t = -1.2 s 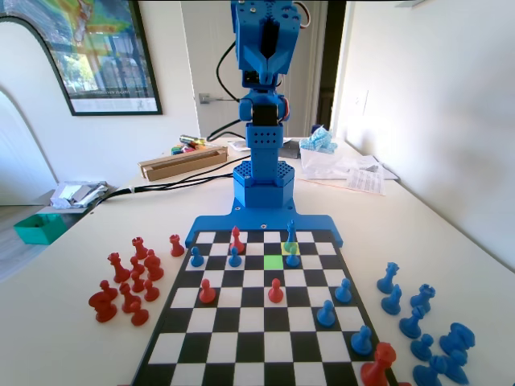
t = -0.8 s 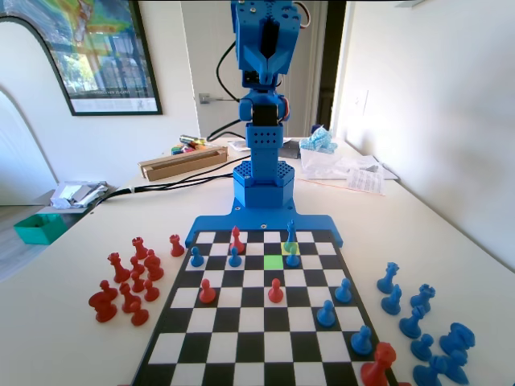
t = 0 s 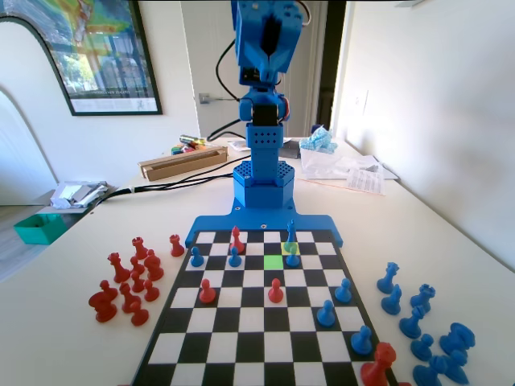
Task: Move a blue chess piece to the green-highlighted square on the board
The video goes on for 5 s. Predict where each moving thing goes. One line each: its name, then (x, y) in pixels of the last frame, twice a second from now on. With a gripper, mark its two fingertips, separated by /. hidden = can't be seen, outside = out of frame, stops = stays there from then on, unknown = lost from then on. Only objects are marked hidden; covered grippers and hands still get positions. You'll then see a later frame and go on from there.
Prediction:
gripper: (278, 101)/(278, 101) (279, 119)/(279, 119) (268, 181)/(268, 181) (276, 217)/(271, 221) (299, 232)/(292, 237) (298, 238)/(292, 243) (296, 243)/(290, 248) (299, 242)/(293, 247) (298, 240)/(291, 246) (299, 245)/(292, 251) (297, 245)/(292, 250)

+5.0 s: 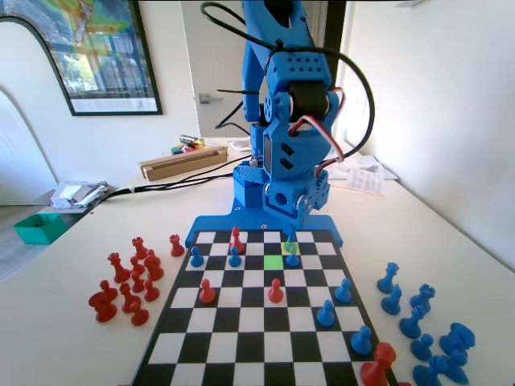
blue chess king: (291, 239) (291, 237) (287, 232) (272, 239) (275, 248) (273, 252) stops
gripper: (297, 245)/(292, 250) (296, 246)/(294, 248) (293, 237)/(291, 239) (278, 247)/(276, 248) (282, 258)/(279, 260) (279, 261)/(275, 263) (277, 258)/(268, 264) (293, 206)/(283, 210) (287, 103)/(283, 103) (278, 95)/(278, 95) (277, 99)/(277, 99)

